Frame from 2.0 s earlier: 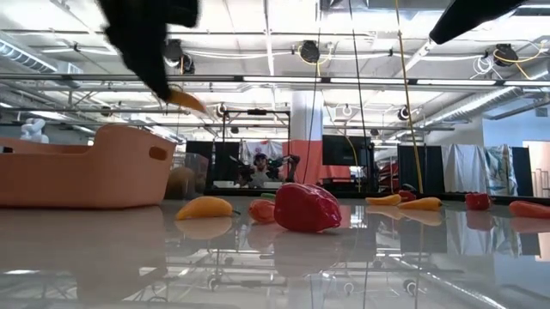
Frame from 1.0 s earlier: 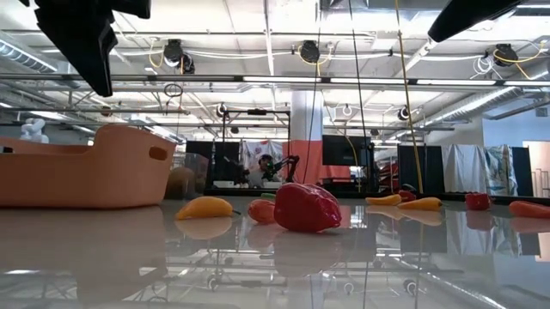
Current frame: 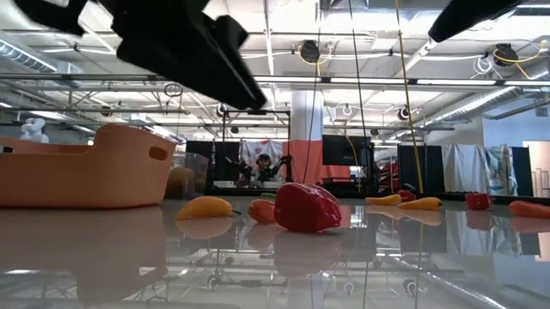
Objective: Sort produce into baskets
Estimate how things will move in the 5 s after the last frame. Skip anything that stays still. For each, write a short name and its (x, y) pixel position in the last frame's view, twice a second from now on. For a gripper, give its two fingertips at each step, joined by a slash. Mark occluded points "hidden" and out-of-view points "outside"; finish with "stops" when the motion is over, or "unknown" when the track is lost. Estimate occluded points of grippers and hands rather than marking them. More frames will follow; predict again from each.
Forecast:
small red-orange pepper: (266, 211) (266, 211) (266, 211) (265, 212) (266, 212) (268, 212) (274, 212) (272, 213) (257, 205) (194, 166) (132, 127)
robot's left gripper: (262, 105)/(249, 104) (297, 141)/(307, 130) (286, 193)/(300, 185) (267, 214)/(279, 208) (302, 179)/(305, 178) (282, 186)/(264, 198) (278, 190)/(257, 202) (287, 212)/(266, 225) (272, 222)/(264, 225) (249, 134)/(248, 134) (109, 101)/(109, 101)

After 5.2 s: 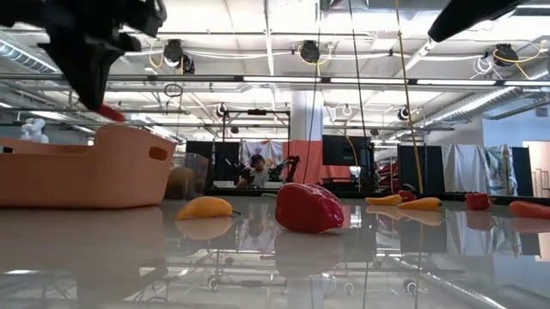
small red-orange pepper: (107, 112) (99, 125) hidden hidden hidden hidden hidden hidden hidden hidden hidden
small orange pepper: hidden hidden hidden hidden hidden hidden hidden hidden (357, 82) (266, 64) (153, 79)
robot's left gripper: (97, 109)/(97, 109) (92, 124)/(89, 125) (138, 121)/(127, 123) (184, 51)/(178, 49) outside outside outside outside outside (184, 8)/(186, 0) (172, 32)/(178, 29)
robot's right gripper: (432, 39)/(432, 39) (431, 37)/(431, 37) (432, 37)/(432, 37) outside outside outside outside outside (478, 124)/(479, 125) (236, 40)/(237, 41) (137, 68)/(137, 69)

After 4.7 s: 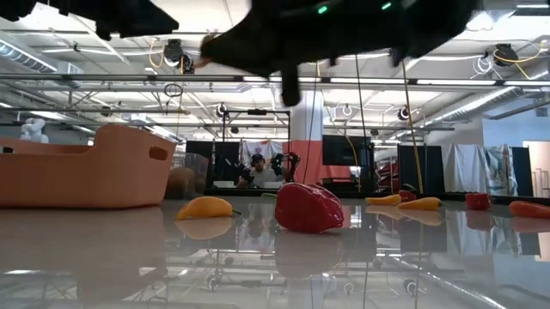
small orange pepper: (205, 52) (118, 98) hidden hidden hidden hidden hidden hidden hidden hidden hidden
small yellow pepper: (421, 204) (421, 204) (421, 204) (421, 204) (421, 204) (421, 204) (421, 204) (421, 204) (421, 204) (332, 150) (235, 81)
robot's left gripper: (175, 28)/(180, 24) (175, 38)/(180, 35) (176, 42)/(181, 40) (176, 43)/(181, 41) stops
robot's right gripper: (203, 55)/(203, 56) (117, 99)/(118, 100) (113, 111)/(125, 118) (176, 86)/(187, 94) (317, 125)/(317, 126) (397, 148)/(394, 148) (422, 202)/(426, 200) (407, 209)/(412, 209) (411, 215)/(413, 214) (349, 190)/(349, 190) (230, 42)/(230, 43)

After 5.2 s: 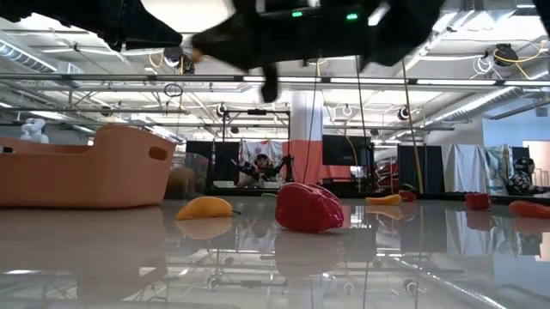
small yellow pepper: (197, 51) (101, 76) (113, 107) hidden hidden hidden hidden hidden hidden hidden hidden
robot's right gripper: (190, 44)/(190, 45) (97, 65)/(98, 66) (105, 95)/(109, 98) (109, 93)/(124, 105) (290, 111)/(295, 117) (442, 79)/(441, 80) (511, 91)/(513, 91) (534, 131)/(539, 137) (530, 133)/(536, 139) (534, 159)/(539, 162) (537, 171)/(541, 171)

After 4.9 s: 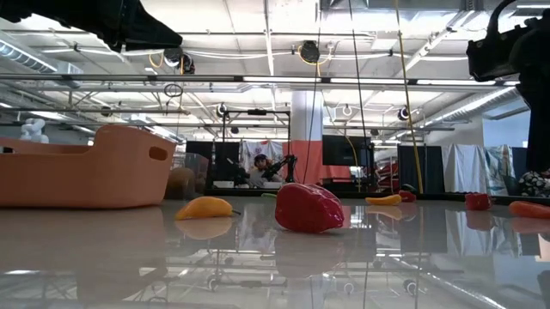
long red-orange pepper: (532, 209) (532, 209) (531, 210) (528, 210) (519, 201) (353, 76) (252, 71) (154, 81) (125, 94) hidden hidden
robot's right gripper: (537, 171)/(541, 171) (545, 199)/outside outside outside (544, 210)/(545, 210) (352, 84)/(353, 85) (258, 53)/(259, 54) (152, 85)/(153, 86) (122, 98)/(128, 102) (122, 94)/(134, 103) (207, 76)/(215, 89)

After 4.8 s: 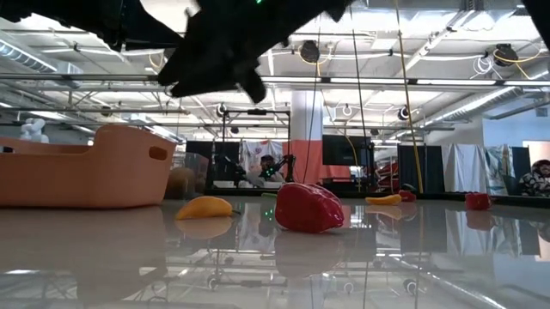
robot's right gripper: (161, 82)/(171, 93) (302, 98)/(307, 108) (496, 86)/(492, 100) outside outside outside outside outside outside outside (381, 169)/(382, 170)

